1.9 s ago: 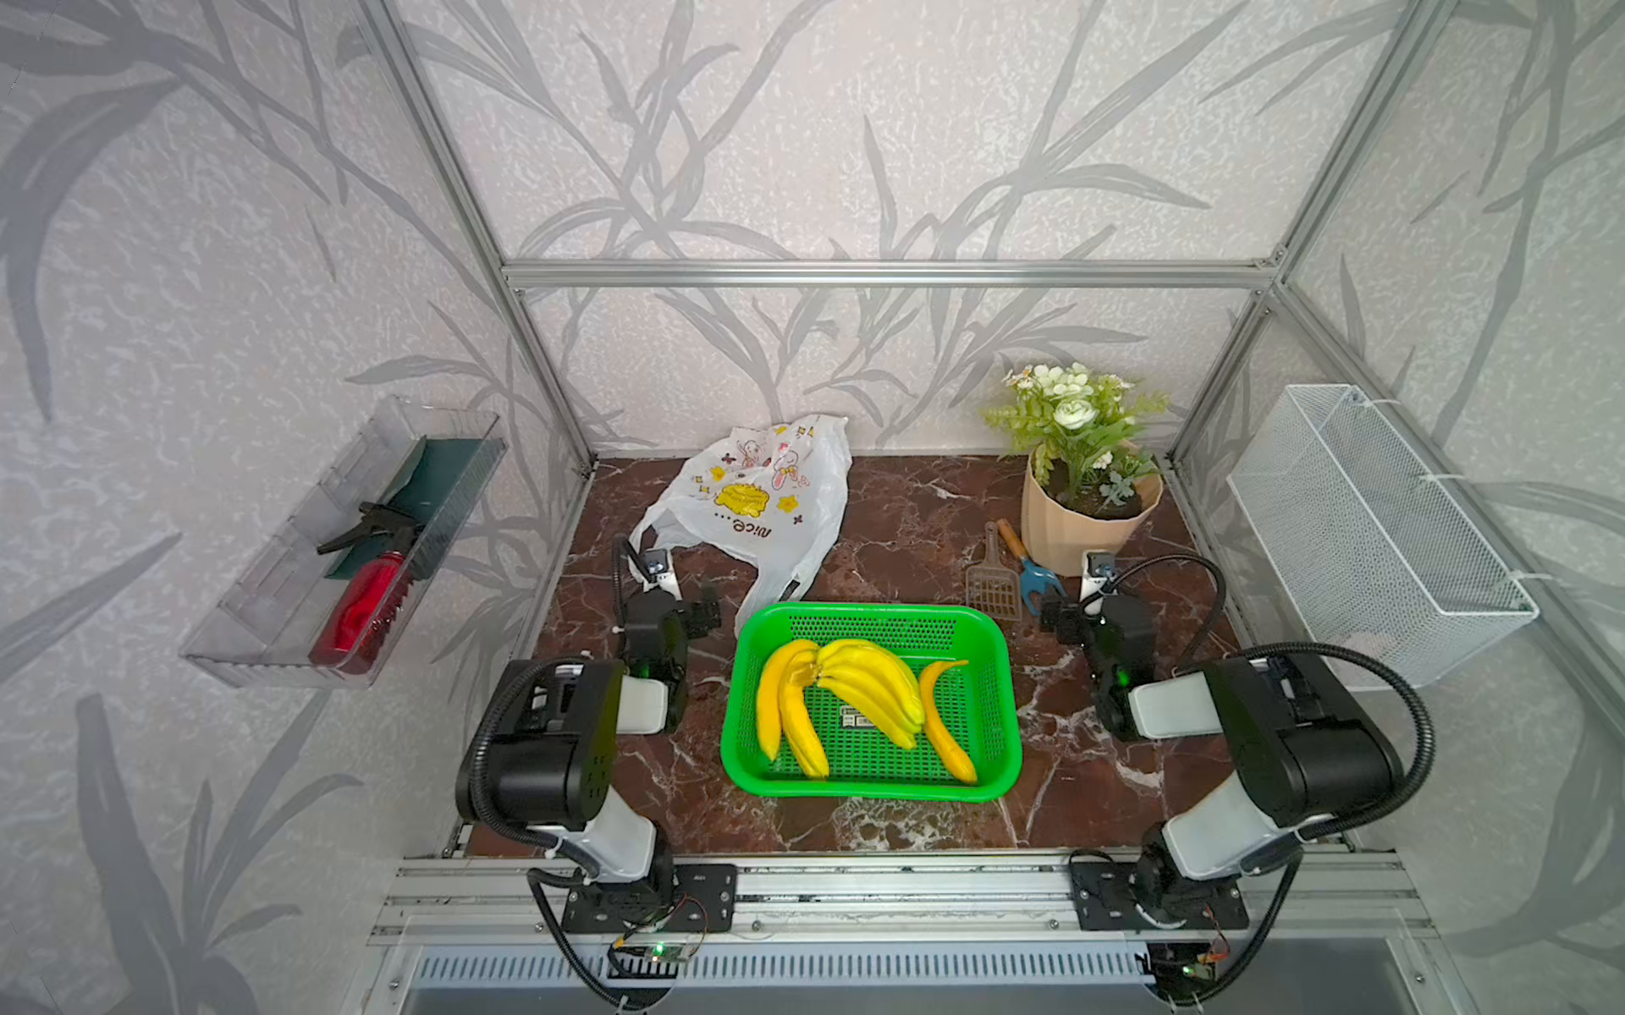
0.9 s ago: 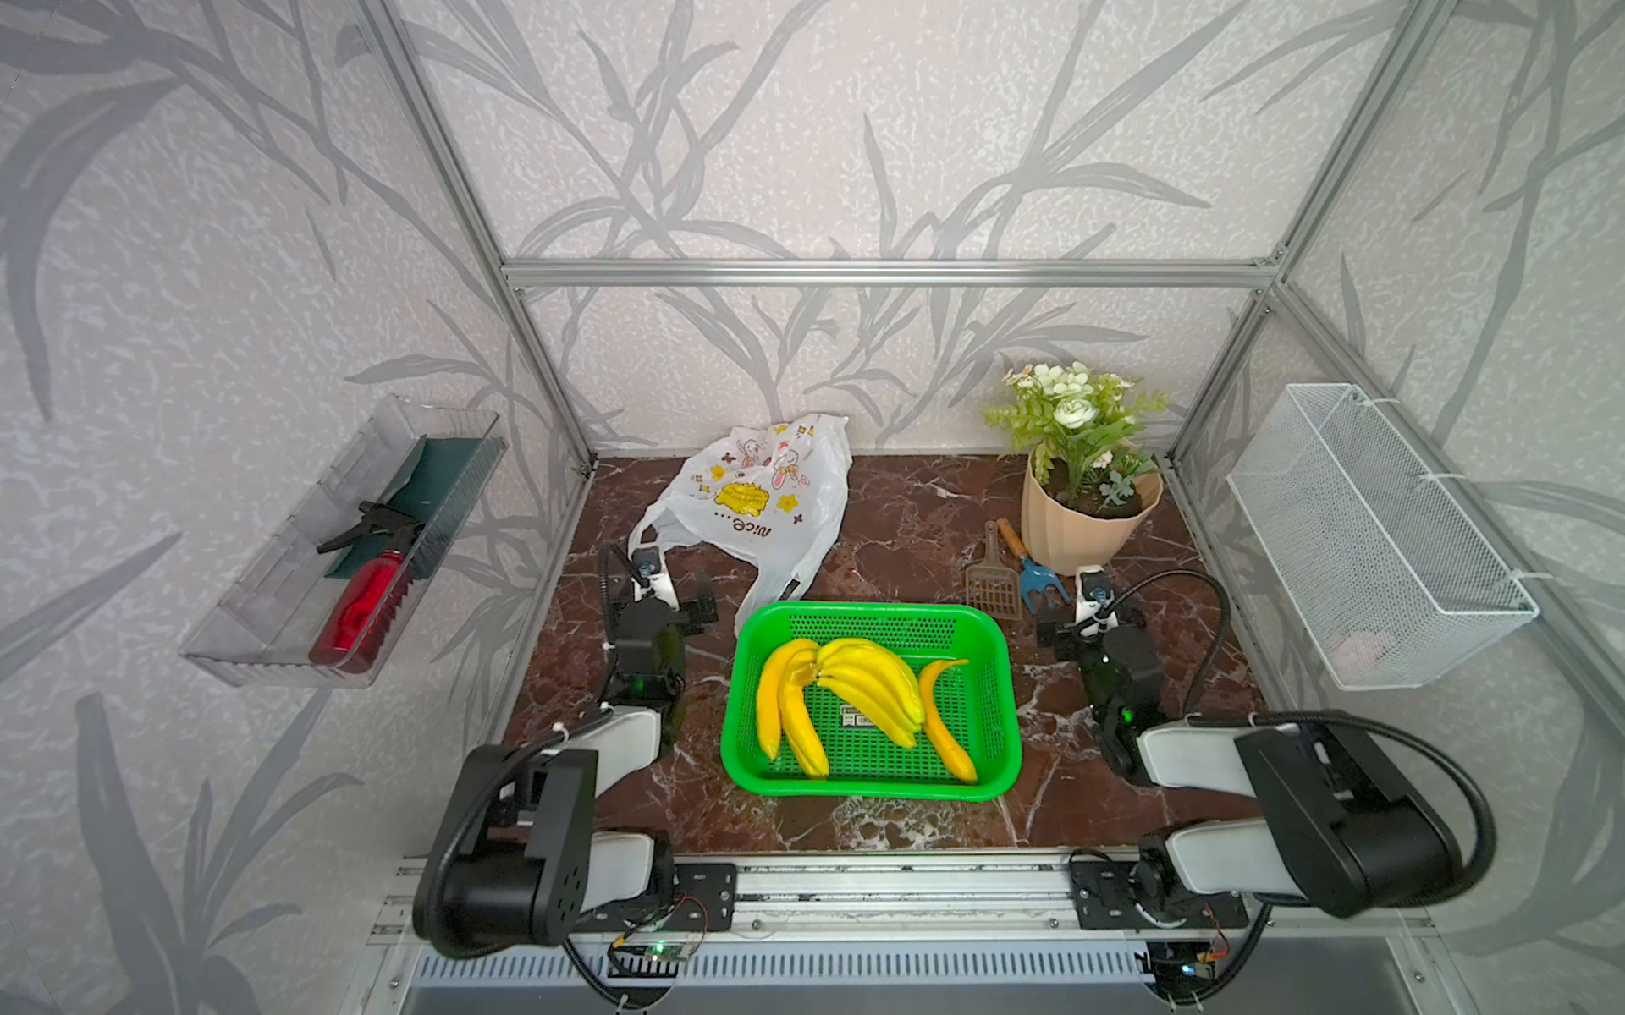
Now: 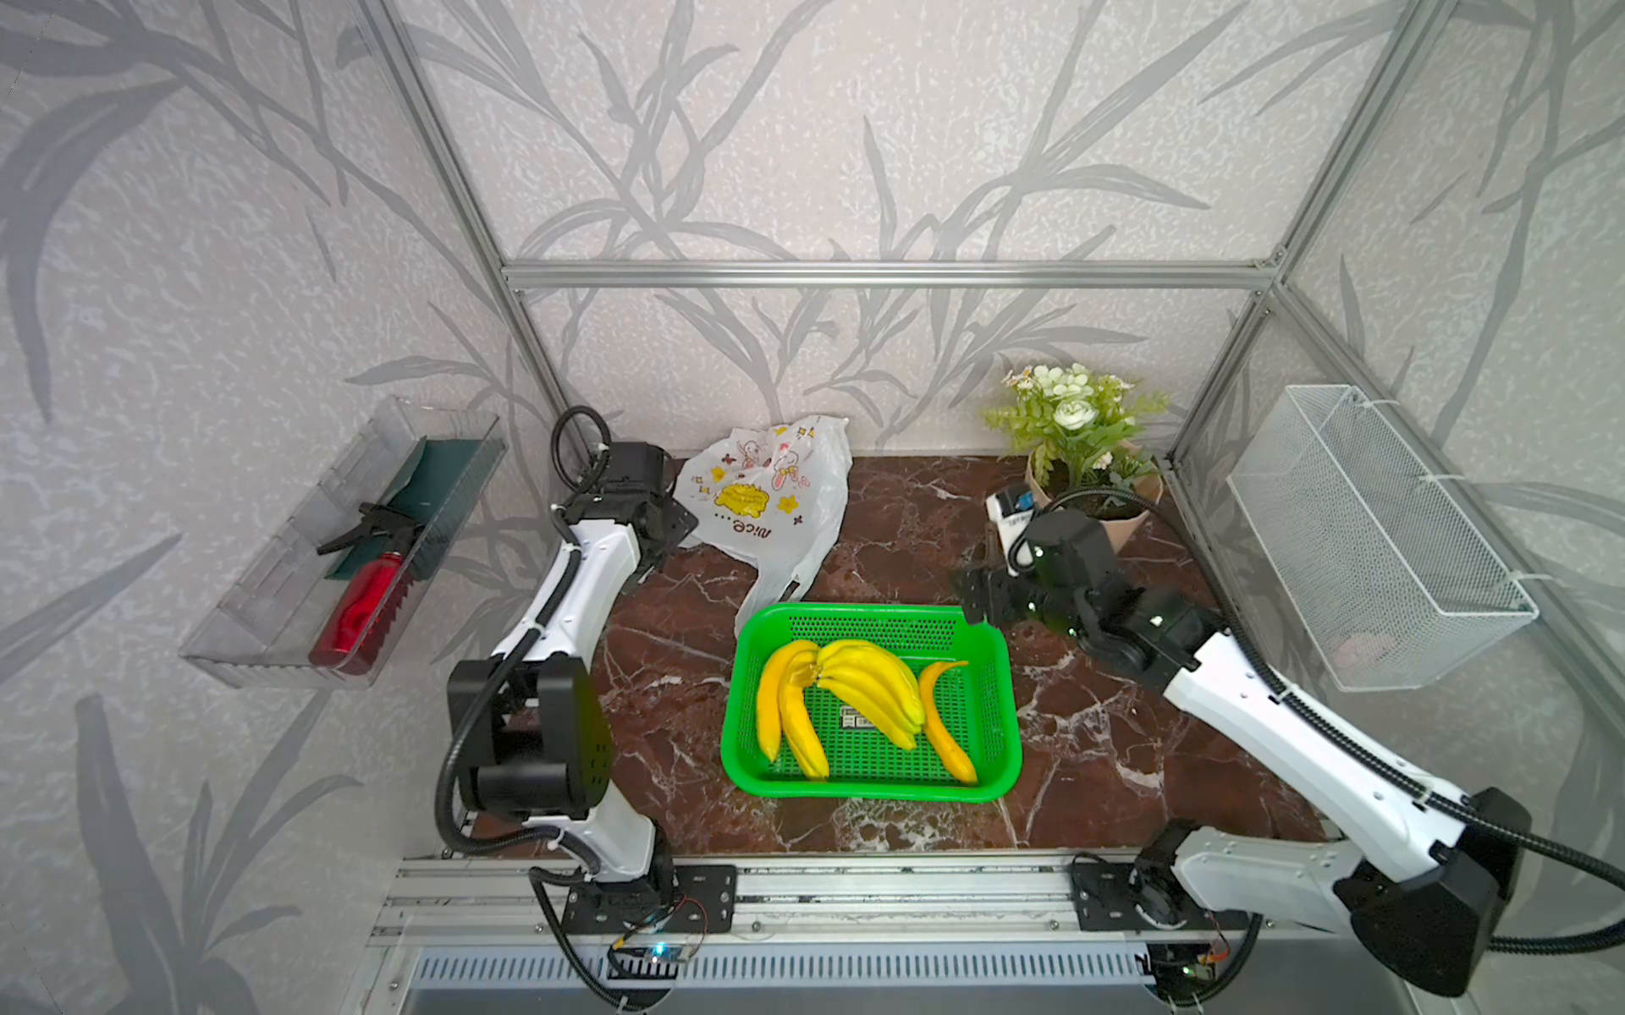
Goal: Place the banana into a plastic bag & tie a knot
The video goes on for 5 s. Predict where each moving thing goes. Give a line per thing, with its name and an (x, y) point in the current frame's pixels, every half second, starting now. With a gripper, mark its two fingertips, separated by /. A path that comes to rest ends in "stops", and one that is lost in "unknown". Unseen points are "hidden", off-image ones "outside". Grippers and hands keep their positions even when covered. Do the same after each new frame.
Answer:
white printed plastic bag: (757, 502) (757, 502) (764, 507) (785, 512) (796, 519) stops
green plastic basket: (871, 700) (871, 700) (871, 700) (873, 700) (877, 700) (923, 698) stops
large yellow banana bunch: (873, 685) (873, 685) (873, 685) (873, 685) (880, 685) (924, 685) stops
pair of yellow bananas: (790, 703) (790, 703) (790, 703) (790, 703) (794, 703) (839, 707) stops
single orange-yellow banana: (942, 721) (942, 721) (942, 721) (942, 721) (946, 721) (990, 715) stops
robot's left gripper: (628, 569)/(671, 525) (659, 543)/(680, 505) (686, 518)/(692, 508) (706, 530)/(707, 530) (716, 556)/(716, 555) (714, 574)/(715, 573) (725, 600)/(739, 574) (757, 596)/(767, 566) (784, 596)/(792, 566) (791, 601)/(796, 575) (744, 598)/(757, 560)
robot's right gripper: (954, 574)/(1011, 559) (922, 645)/(967, 631) (915, 658)/(958, 648) (939, 678)/(982, 669) (992, 682)/(1037, 675) (1046, 686)/(1064, 684) (1035, 652)/(1072, 651) (1004, 656)/(1040, 656) stops

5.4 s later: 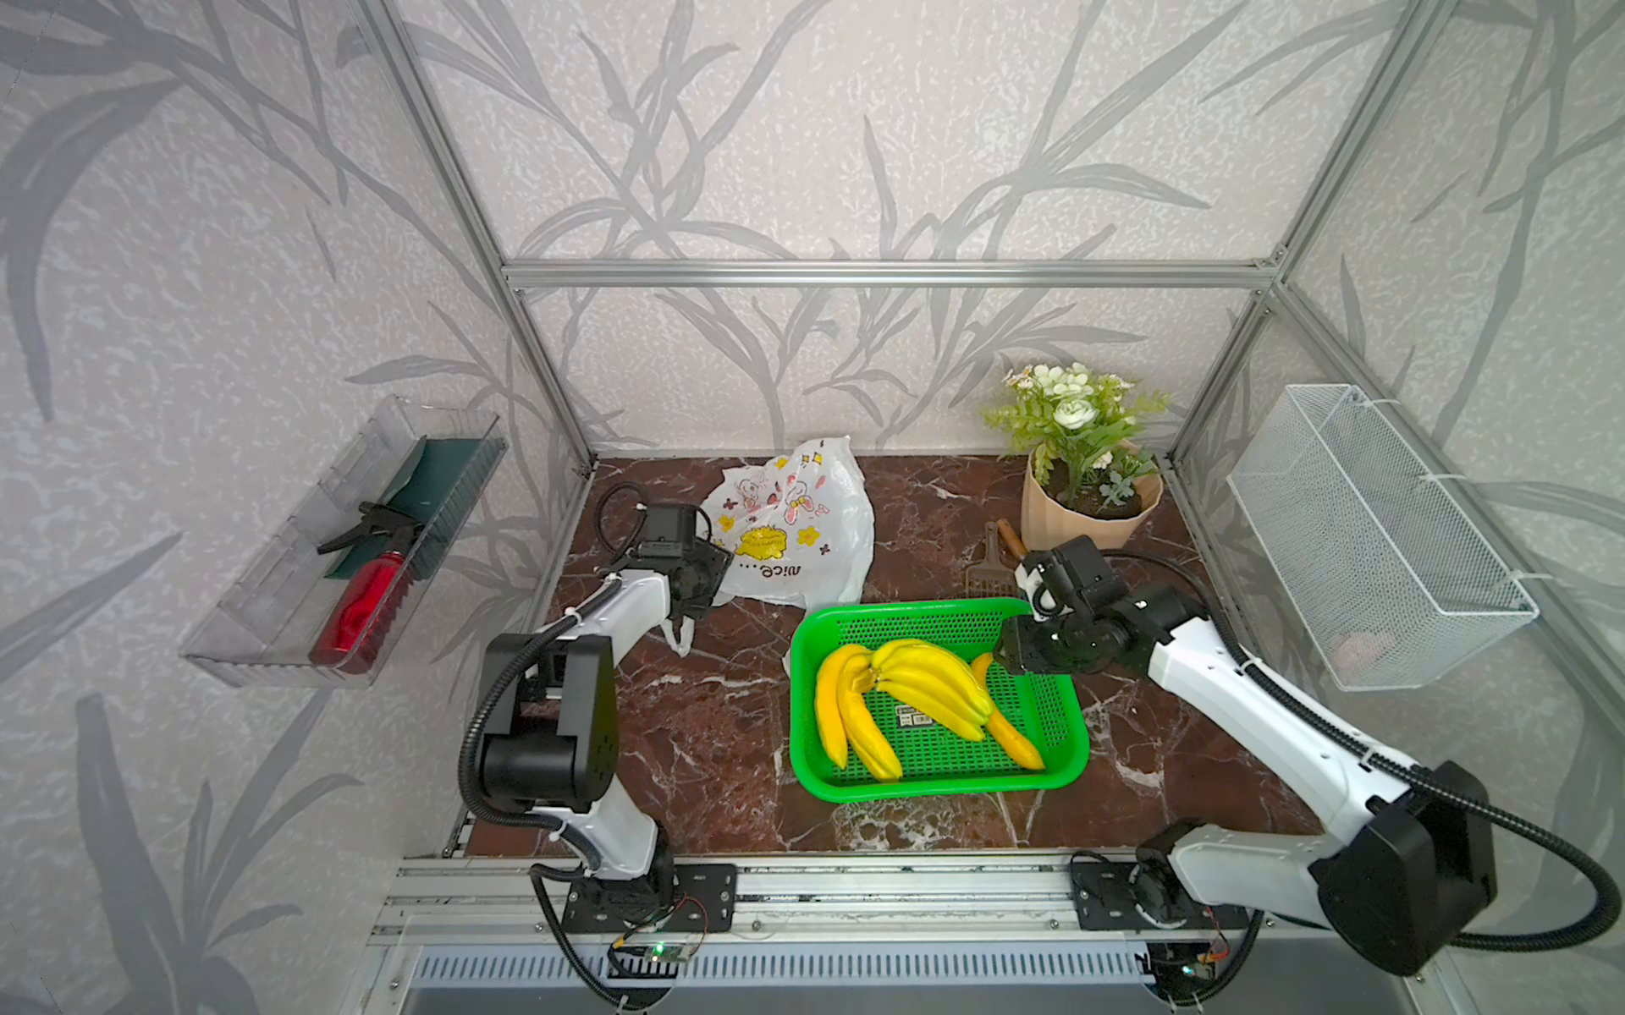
large yellow banana bunch: (934, 685) (934, 685) (934, 685) (934, 685) (934, 685) (936, 687) (941, 698) (942, 712) (889, 664) (813, 654) (785, 620)
robot's left gripper: (706, 595)/(722, 560) (713, 583)/(728, 556) (735, 569)/(735, 568) (747, 499)/(747, 498) (741, 524)/(741, 524) (747, 531)/(747, 530) (750, 534)/(751, 533) (752, 529)/(752, 529) (758, 515)/(758, 514) (766, 487)/(766, 486) (784, 495)/(785, 494)
robot's right gripper: (995, 656)/(1031, 656) (994, 656)/(1031, 656) (993, 656)/(1029, 657) (942, 685)/(976, 671) (900, 697)/(931, 651) (868, 709)/(879, 664) (851, 691)/(856, 670) (866, 663)/(867, 659) (871, 573)/(874, 570) (799, 557)/(801, 556) (776, 557)/(778, 557)

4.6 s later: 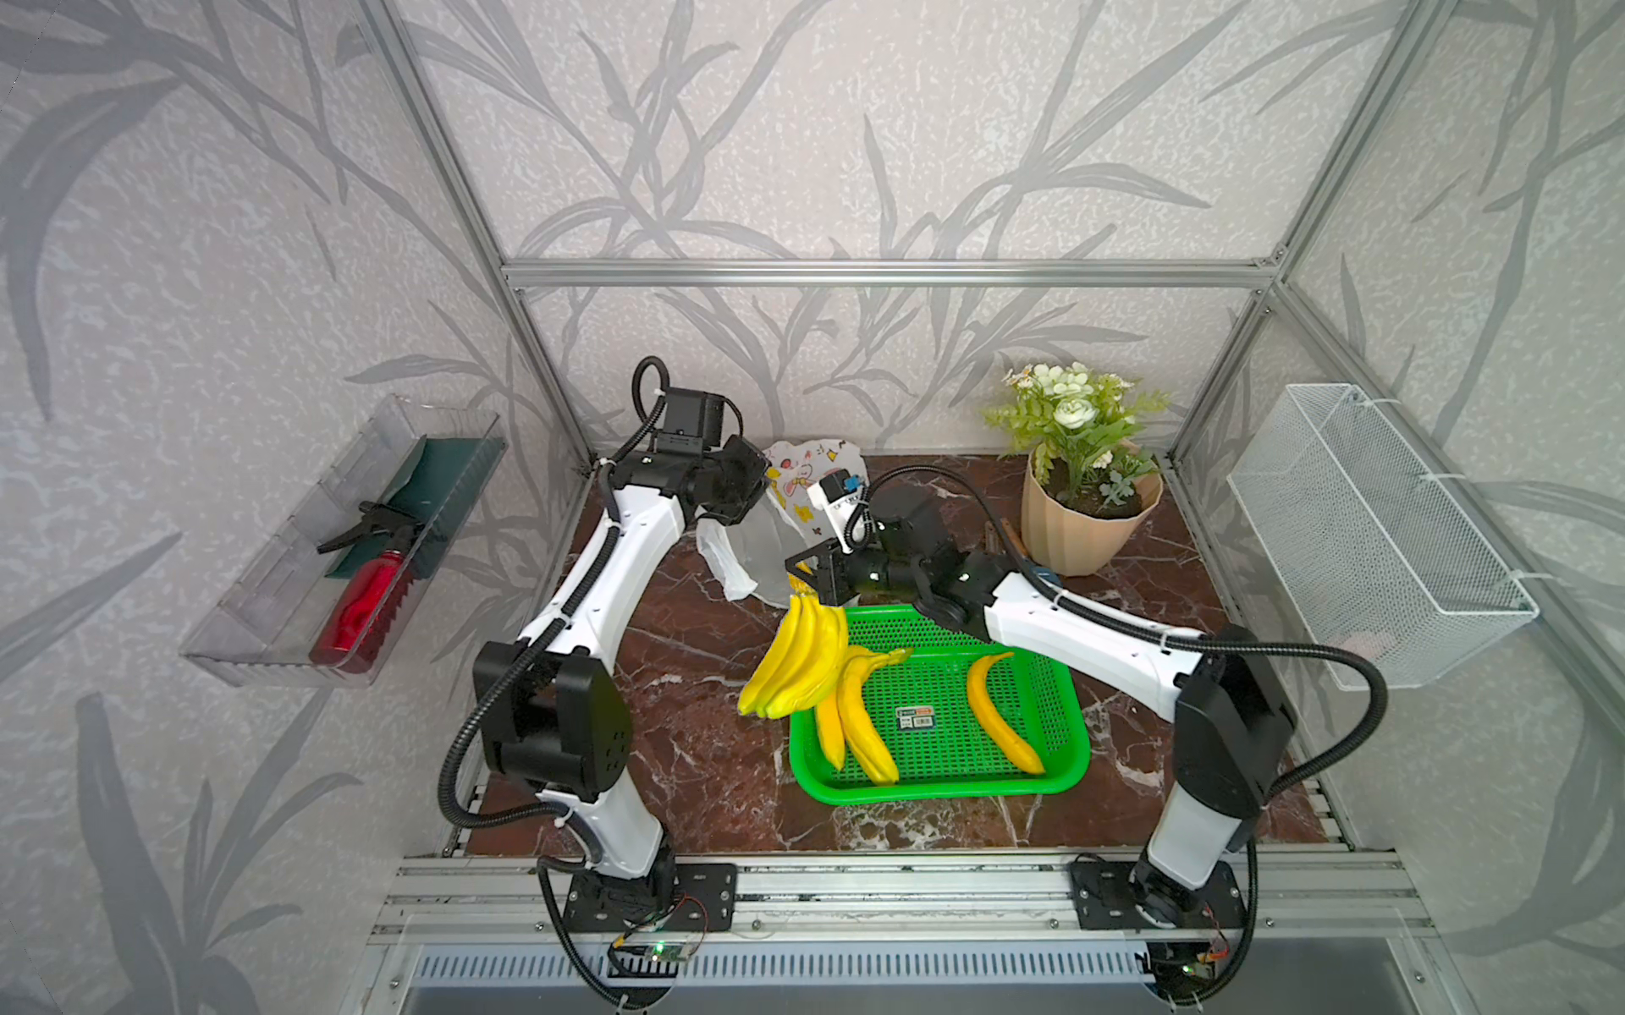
white printed plastic bag: (790, 523) (793, 524) (793, 514) (786, 485) (795, 525) (801, 521) (805, 515) stops
large yellow banana bunch: (797, 655) (781, 612) (778, 574) (797, 544) (818, 539) (819, 533) (812, 538) (811, 547) stops
robot's left gripper: (769, 482)/(770, 481) (786, 501)/(787, 500) (786, 505)/(787, 504) (785, 516)/(785, 515) (798, 524)/(798, 524) (812, 521)/(812, 520) (816, 508)/(816, 507) (814, 516)/(814, 515) stops
robot's right gripper: (787, 565)/(790, 564) (776, 544)/(779, 544) (794, 492)/(797, 492) (817, 464)/(820, 465) (843, 472)/(846, 472) (843, 472)/(846, 473) (842, 482)/(845, 485) (839, 504)/(868, 518) (847, 536)/(884, 532) (851, 580)/(891, 570) (870, 574)/(872, 573)

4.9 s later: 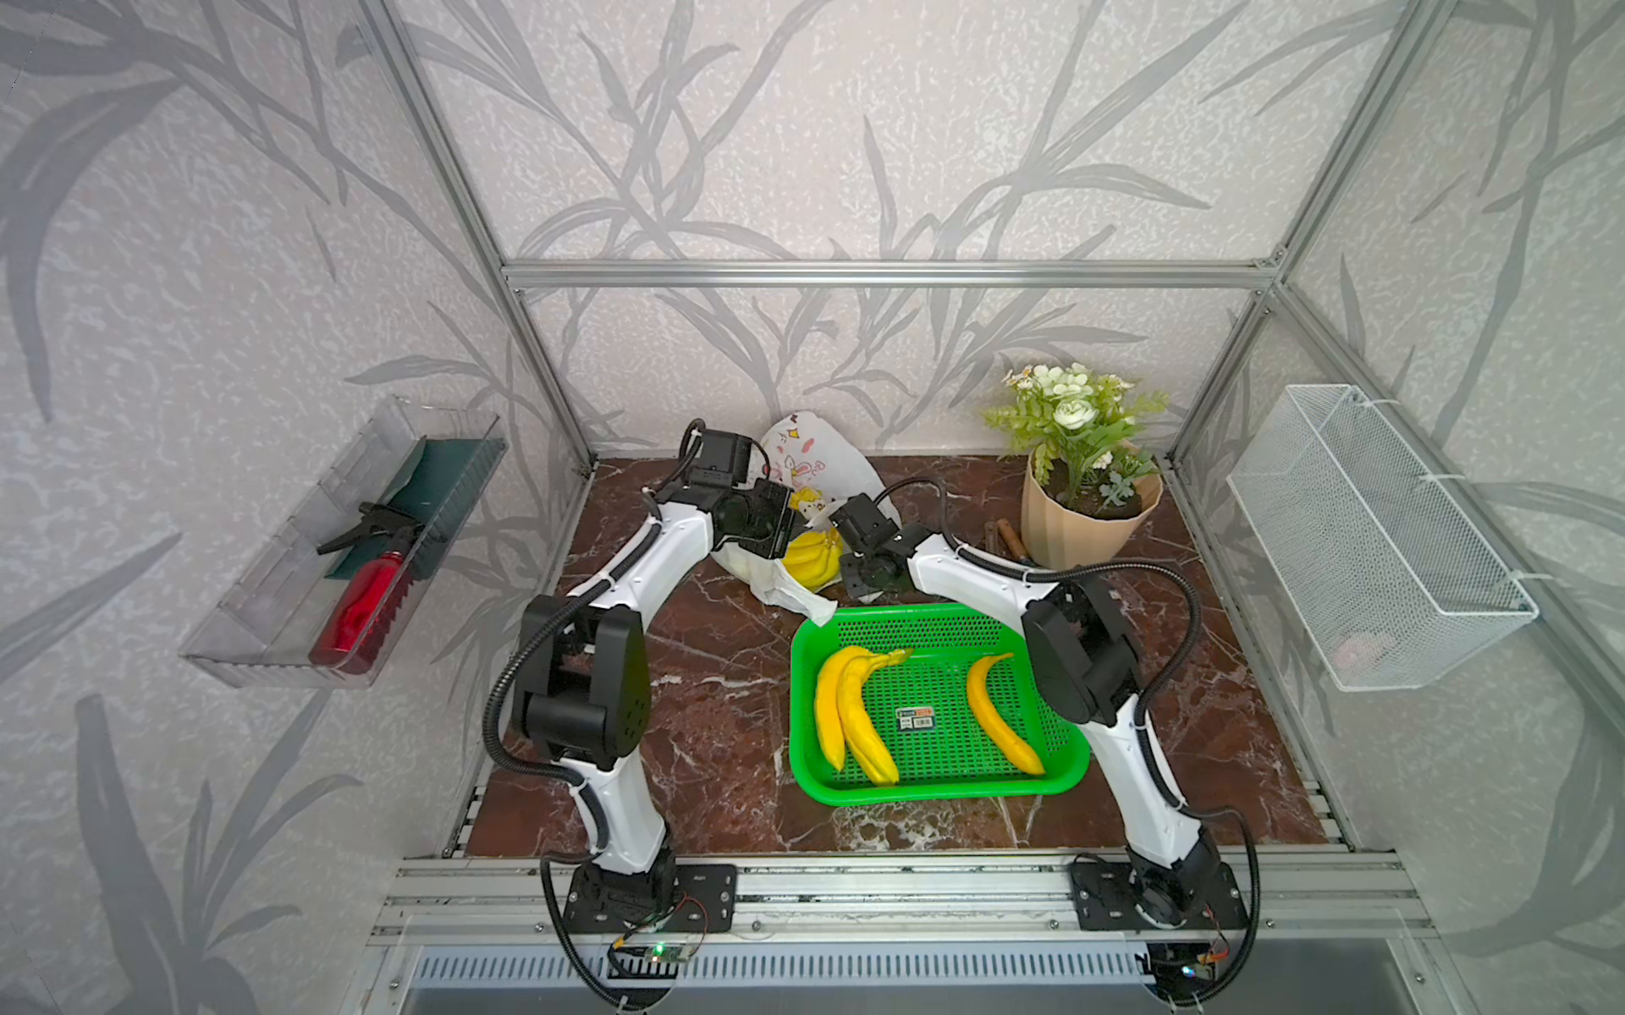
white printed plastic bag: (812, 513) (807, 515) (815, 507) (833, 507) (846, 507) (853, 507) (839, 505) (843, 526) (864, 547) stops
large yellow banana bunch: (807, 553) (810, 551) (810, 558) (830, 548) (844, 540) (843, 540) (826, 522) (842, 551) (854, 557) stops
robot's left gripper: (811, 524)/(811, 523) (810, 518)/(810, 517) (798, 469)/(799, 468) (773, 505)/(795, 482) (742, 608)/(797, 576) (766, 621)/(798, 598) (765, 490)/(766, 490) (756, 500)/(757, 500) (772, 562)/(772, 561) (774, 592)/(774, 591) (786, 616)/(786, 616)
robot's right gripper: (858, 574)/(876, 570) (885, 555)/(886, 555) (878, 492)/(879, 492) (879, 466)/(880, 466) (892, 509)/(893, 509) (897, 523)/(898, 523) (908, 455)/(909, 455) (932, 420)/(934, 420) (971, 505)/(1004, 503) (944, 612)/(986, 607) (891, 671)/(925, 697)

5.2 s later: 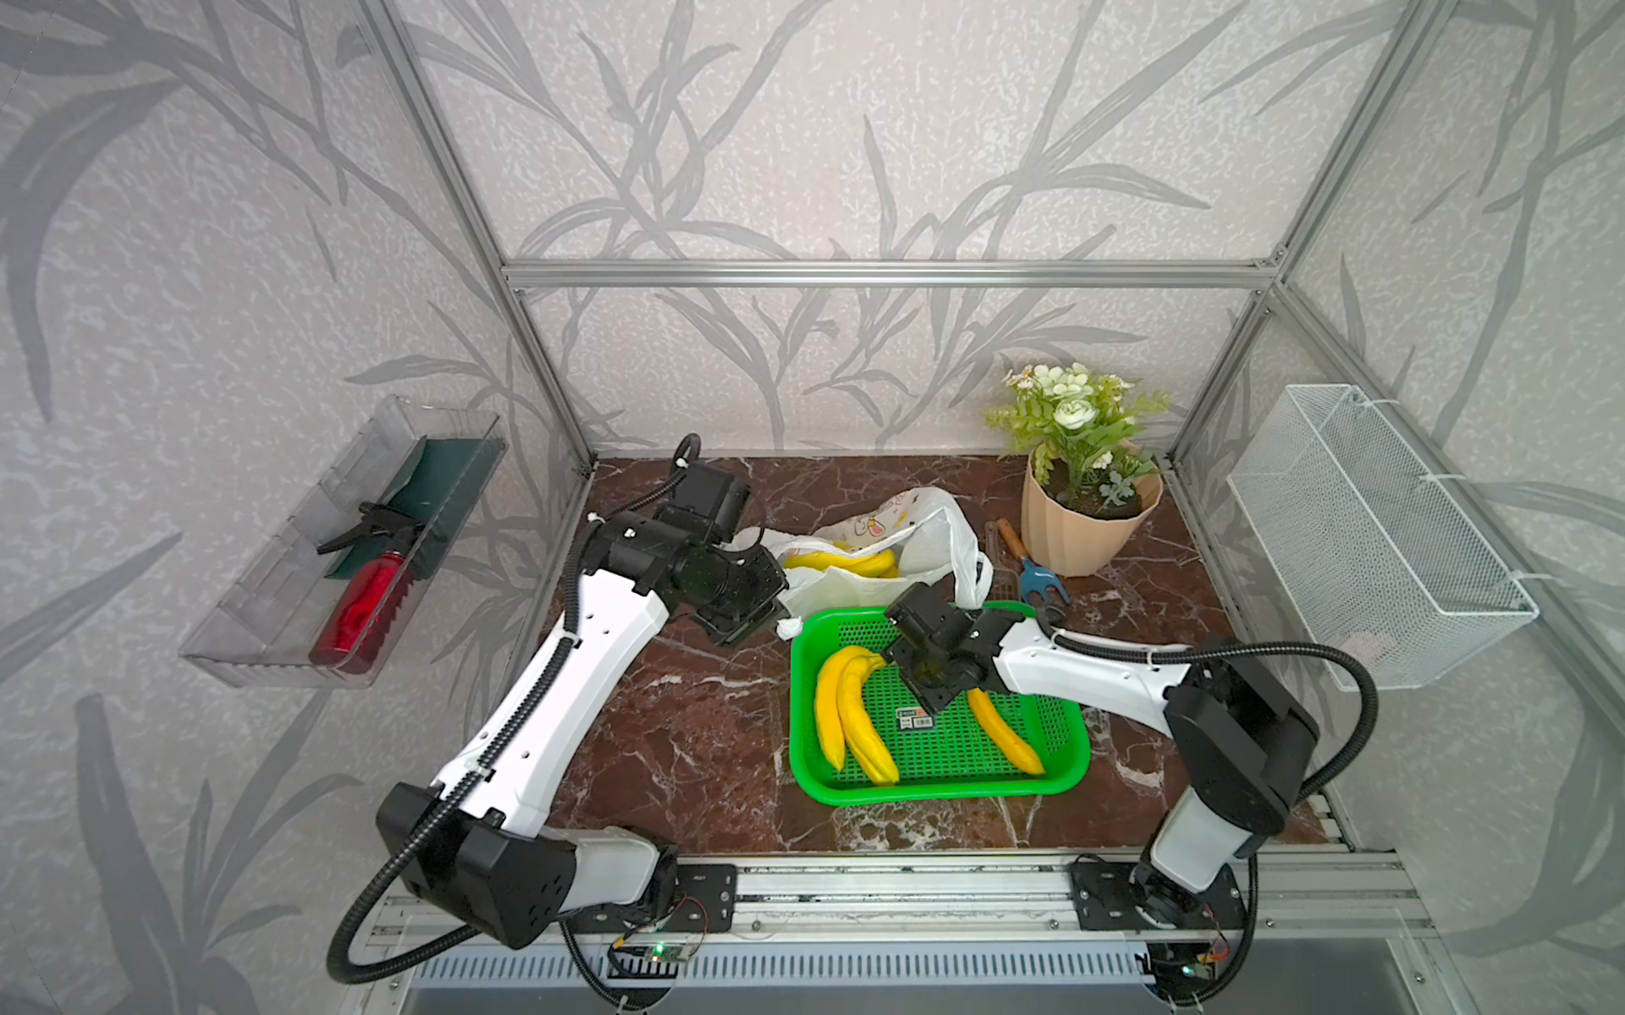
white printed plastic bag: (876, 556) (876, 556) (876, 556) (865, 550) (855, 552) (846, 541) (831, 527) stops
pair of yellow bananas: (851, 710) (851, 713) (876, 708) (862, 674) (850, 628) (842, 556) (826, 505) (846, 553) (817, 425) (822, 453) (848, 480)
robot's left gripper: (788, 616)/(789, 615) (789, 621)/(790, 620) (790, 617)/(791, 617) (792, 620)/(793, 620) (787, 628)/(788, 627) (796, 626)/(797, 626) (794, 561)/(795, 561) (768, 524)/(769, 523) stops
robot's right gripper: (892, 657)/(918, 690) (888, 653)/(898, 676) (915, 639)/(917, 644) (898, 591)/(901, 596) (873, 554)/(875, 559) (879, 491)/(881, 497) (866, 437)/(867, 443) (875, 492)/(877, 497) (851, 340)/(852, 343) (848, 404)/(849, 407) (822, 446)/(826, 445)

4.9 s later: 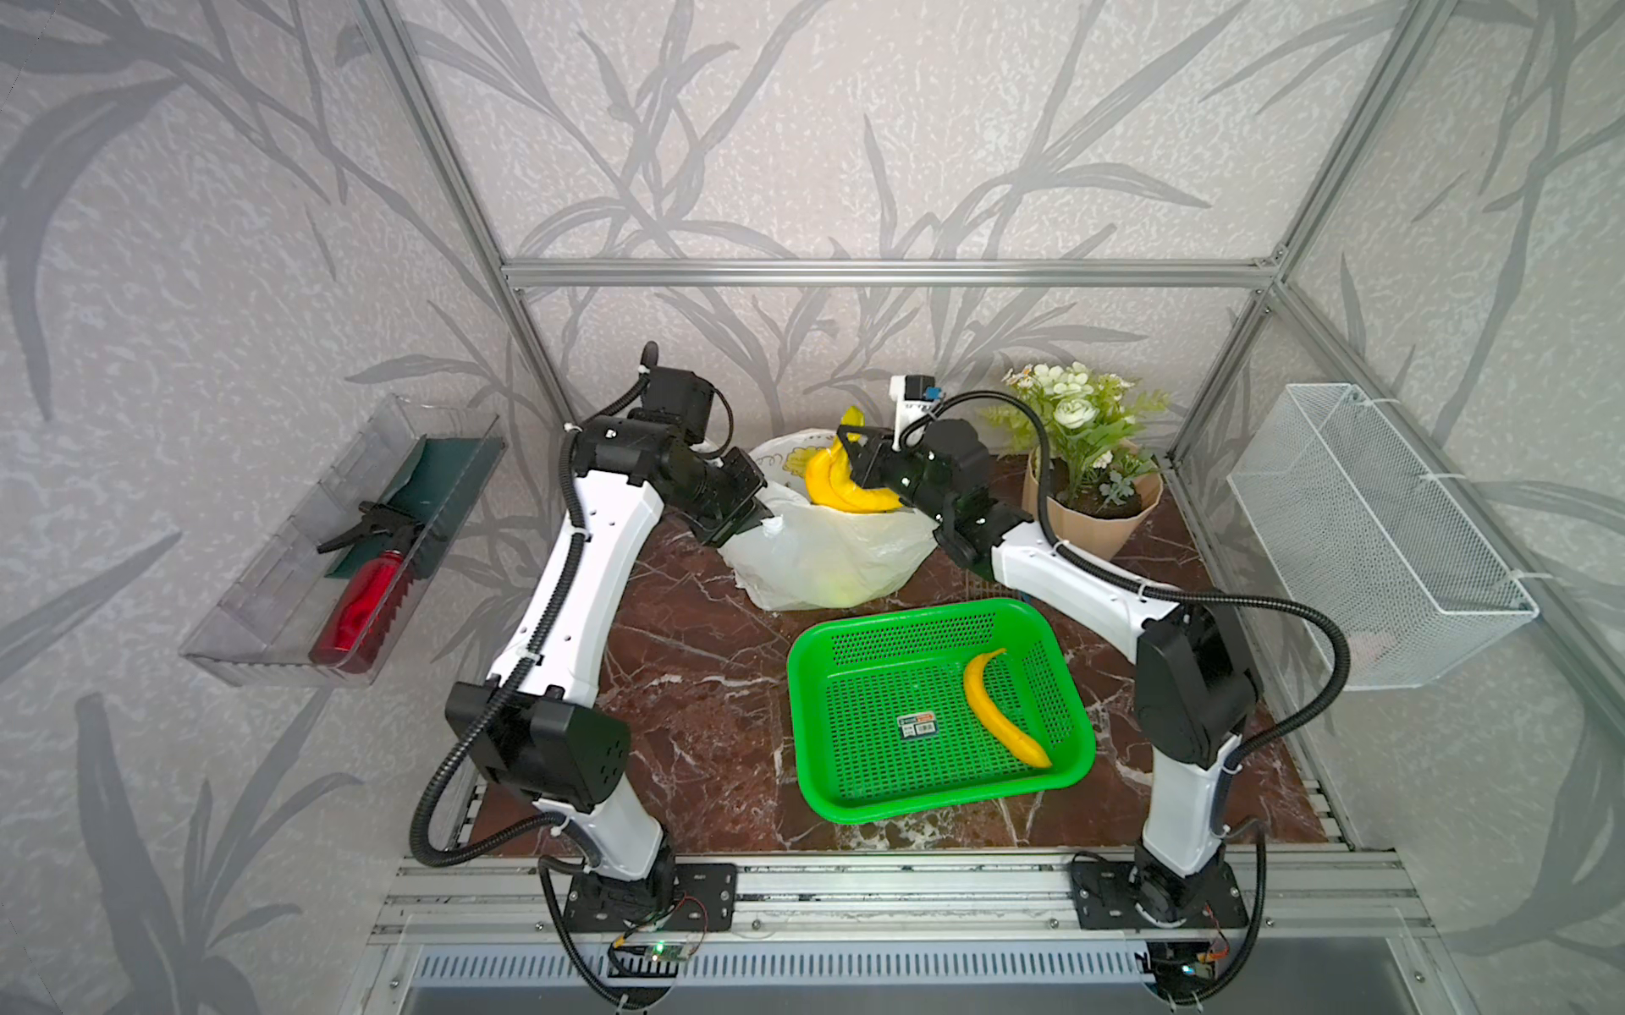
single orange-yellow banana: (998, 713) (998, 713) (998, 713) (998, 713) (998, 713) (998, 713) (985, 680) (895, 582) (805, 484) stops
robot's left gripper: (771, 516)/(772, 516) (775, 512)/(776, 512) (775, 526)/(776, 525) (770, 546)/(771, 546) (768, 546)/(769, 545) (769, 548)/(769, 547) (769, 549)/(770, 548) (764, 559)/(764, 559) (760, 549)/(761, 548) (761, 550)/(762, 549) (761, 534)/(762, 533)
robot's right gripper: (838, 431)/(842, 431) (789, 487)/(793, 484) (785, 527)/(817, 506) (900, 503)/(941, 483) (978, 706)/(1018, 693) (974, 724)/(1004, 713) (967, 679)/(978, 674) (832, 489)/(844, 481) (763, 498)/(772, 489) (771, 433)/(782, 425) (784, 493)/(792, 485)

